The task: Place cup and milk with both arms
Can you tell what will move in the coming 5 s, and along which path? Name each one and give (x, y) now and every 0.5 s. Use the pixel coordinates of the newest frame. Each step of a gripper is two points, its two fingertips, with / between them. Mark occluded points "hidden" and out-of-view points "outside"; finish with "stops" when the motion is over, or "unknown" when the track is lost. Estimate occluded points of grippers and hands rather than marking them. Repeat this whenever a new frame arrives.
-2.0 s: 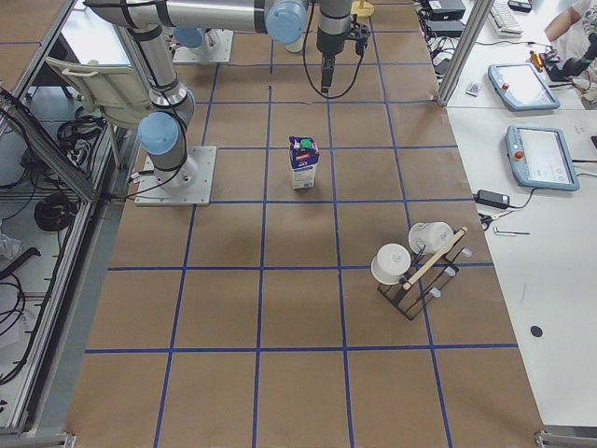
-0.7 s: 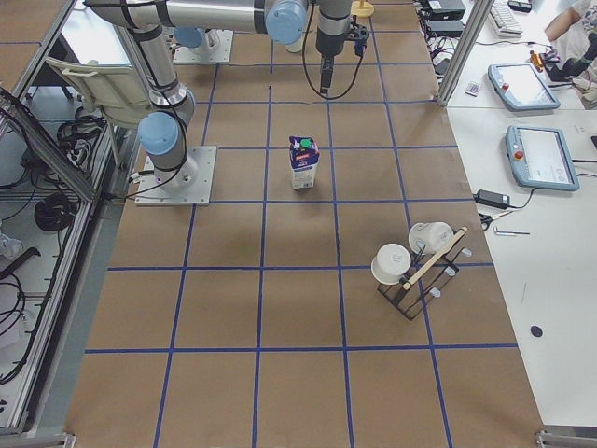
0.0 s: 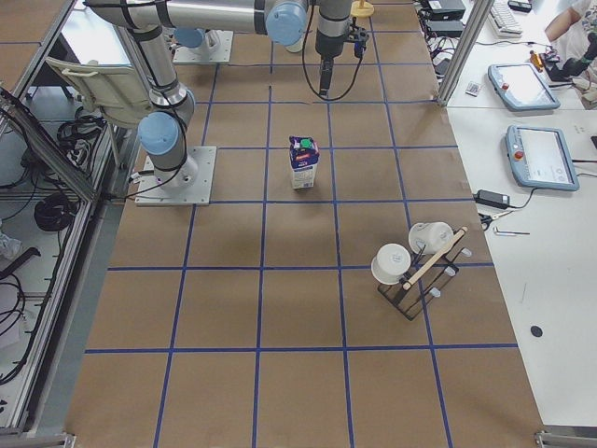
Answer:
right gripper: (323, 97)/(323, 91) (323, 97)/(323, 91) (323, 97)/(323, 91) (323, 97)/(323, 91) (324, 97)/(324, 91) (324, 101)/(324, 96) (321, 116)/(321, 109) (318, 130)/(318, 123) (314, 142)/(314, 136) (310, 152)/(310, 145) (308, 153)/(308, 147)
left gripper: outside outside outside outside outside outside outside outside outside (310, 73)/(310, 69) (316, 61)/(316, 56)

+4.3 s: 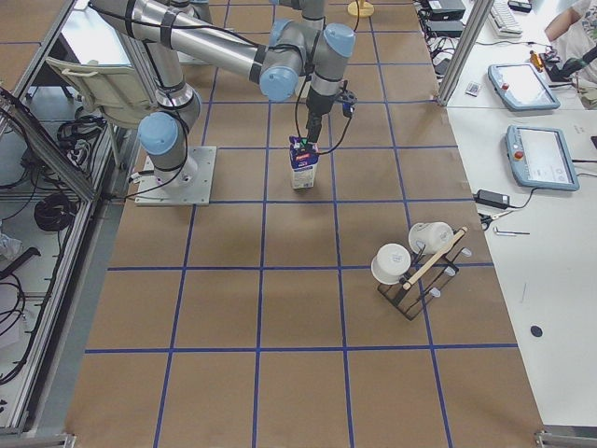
blue and white milk carton: (303, 163) (303, 163) (303, 163) (304, 163) (312, 156) (320, 149) (326, 134) (330, 112) (326, 104) (320, 102) (314, 100)
right gripper: (311, 151)/(311, 145) (308, 152)/(308, 146) (306, 154)/(306, 148) (305, 154)/(305, 148) (312, 145)/(312, 139) (320, 135)/(320, 130) (326, 119)/(326, 114) (331, 95)/(331, 91) (327, 88)/(327, 84) (321, 85)/(321, 81) (316, 83)/(316, 78)
left gripper: (308, 77)/(308, 74) (314, 65)/(314, 61) (319, 52)/(319, 47) (325, 41)/(325, 35) outside outside outside outside outside outside outside

